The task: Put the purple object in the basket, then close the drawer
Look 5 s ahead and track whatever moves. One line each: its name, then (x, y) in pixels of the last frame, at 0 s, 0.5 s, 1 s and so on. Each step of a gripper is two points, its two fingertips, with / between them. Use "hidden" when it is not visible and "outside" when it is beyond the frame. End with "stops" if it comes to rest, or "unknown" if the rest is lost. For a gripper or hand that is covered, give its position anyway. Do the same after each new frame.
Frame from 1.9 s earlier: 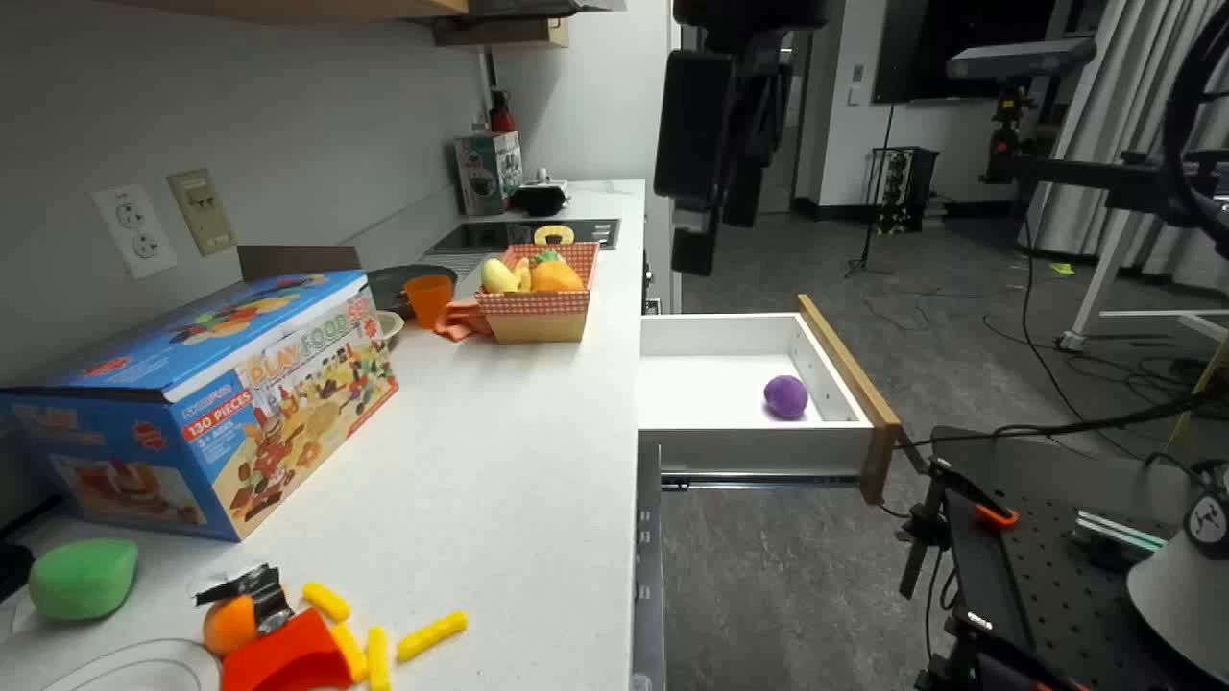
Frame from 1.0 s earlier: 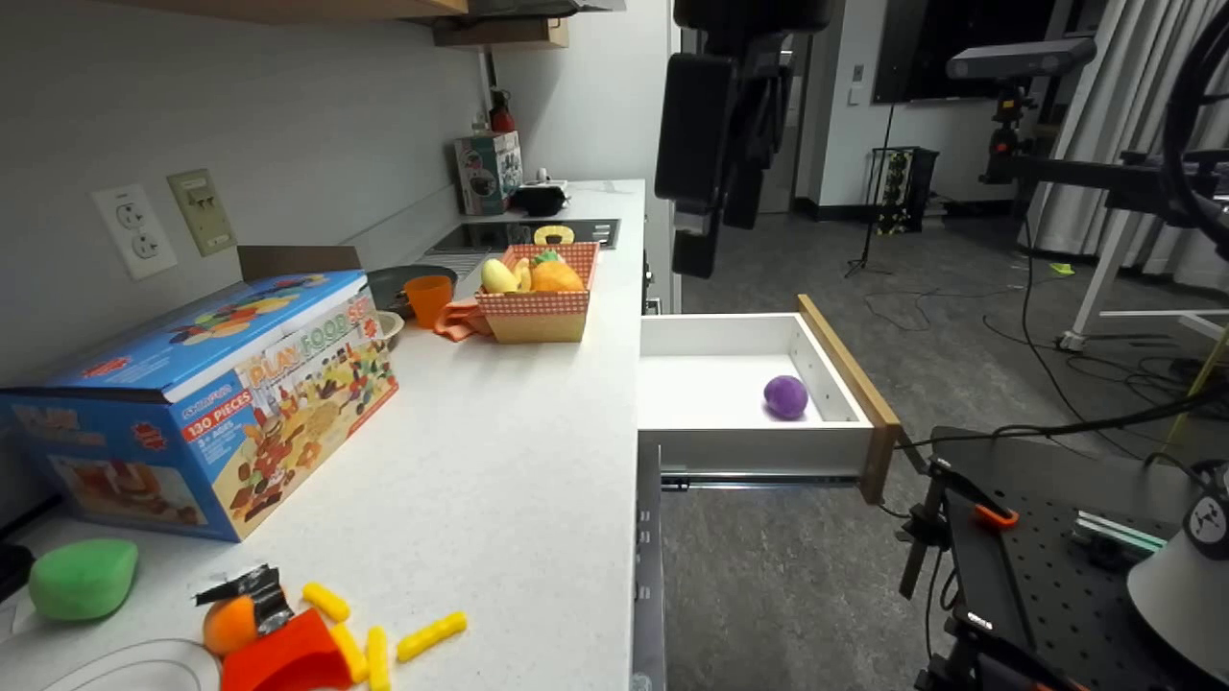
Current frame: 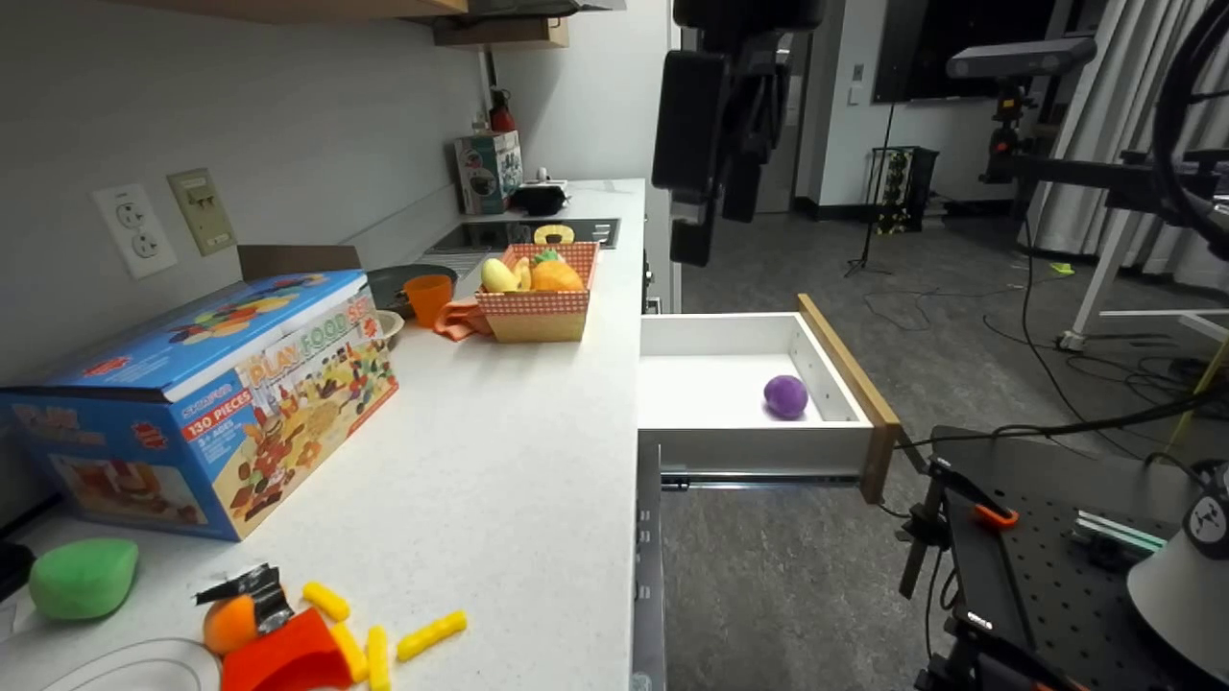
purple plush ball: (785, 397) (785, 397) (785, 397) (785, 397) (785, 397) (785, 397) (785, 397) (785, 397) (779, 391) (761, 352) (735, 293)
gripper: (735, 223)/(691, 263) (760, 206)/(712, 221) (790, 220)/(738, 230) (793, 226)/(739, 236) (811, 294)/(758, 304) (810, 320)/(758, 332) (809, 337)/(759, 348) (811, 379)/(764, 389) (793, 390)/(764, 396) (777, 359)/(764, 361) (730, 270)/(716, 270)

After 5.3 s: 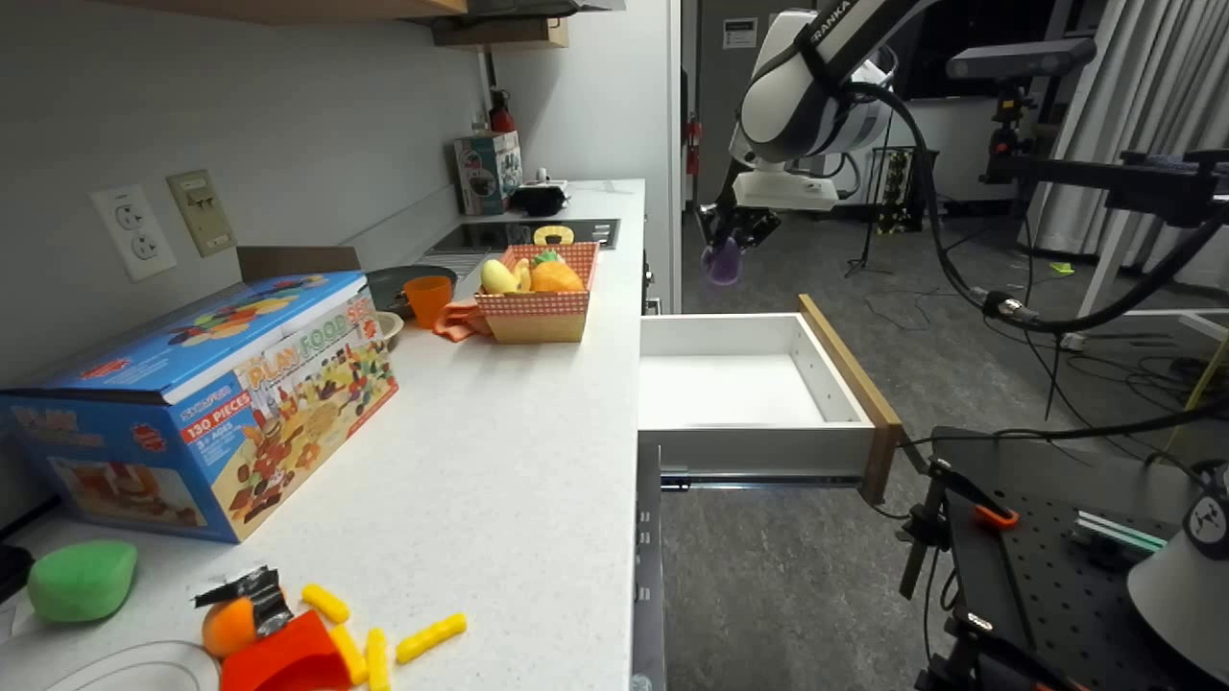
purple plush ball: (722, 261) (692, 247) (603, 205) (593, 225) (583, 244) (576, 257) stops
gripper: (727, 263)/(713, 263) (700, 245)/(687, 244) (608, 208)/(595, 205) (582, 228)/(561, 222) (580, 195)/(537, 177) (615, 177)/(571, 161) (710, 219)/(662, 208) (759, 240)/(710, 235) (765, 254)/(718, 255) (820, 308)/(783, 320) (884, 310)/(861, 332)

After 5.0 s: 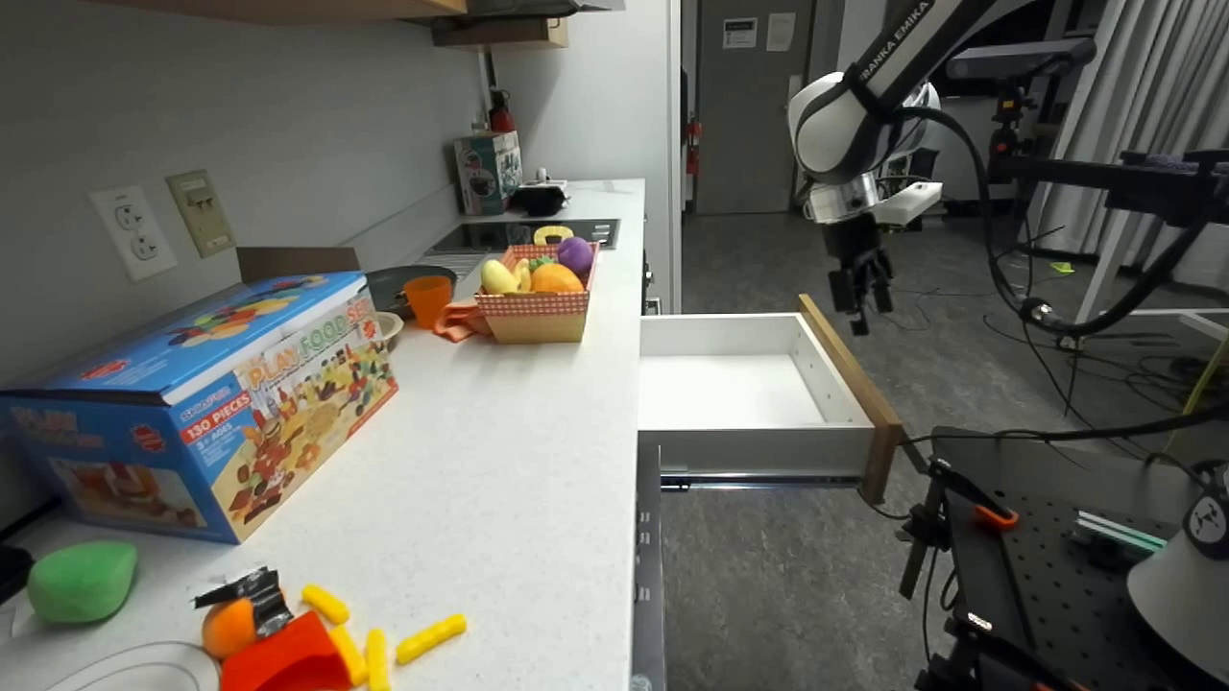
white drawer with wooden front: (755, 393) (755, 393) (755, 393) (746, 393) (702, 393) (659, 393) (621, 393) (582, 393) (555, 393) stops
gripper: (884, 310)/(861, 332) (886, 311)/(866, 339) (895, 343)/(884, 375) (887, 358)/(880, 388) (837, 366)/(829, 391) (766, 357)/(760, 382) (716, 351)/(710, 379) (687, 354)/(679, 380) (660, 356)/(651, 382) stops

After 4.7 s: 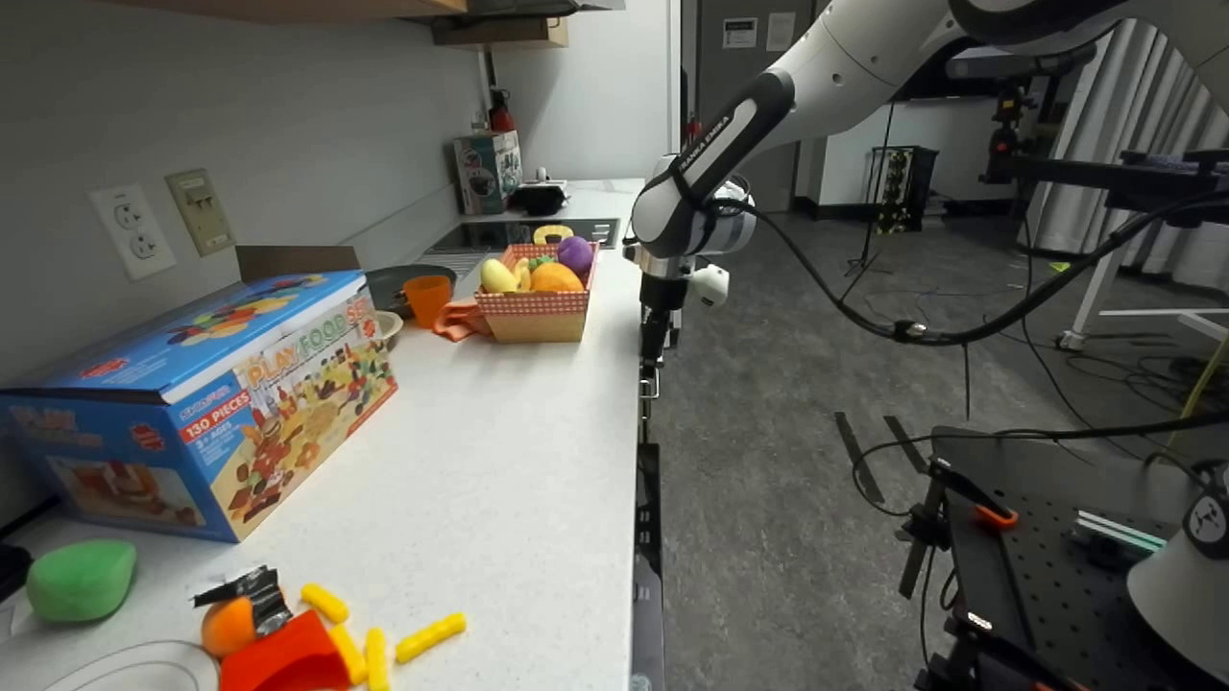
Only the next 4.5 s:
gripper: (655, 355)/(648, 375) (655, 357)/(649, 377) (669, 361)/(668, 385) (662, 366)/(660, 393) (651, 371)/(646, 396) (649, 373)/(643, 398) (649, 373)/(643, 398) (648, 345)/(643, 369) (654, 312)/(652, 338) (650, 258)/(649, 289)

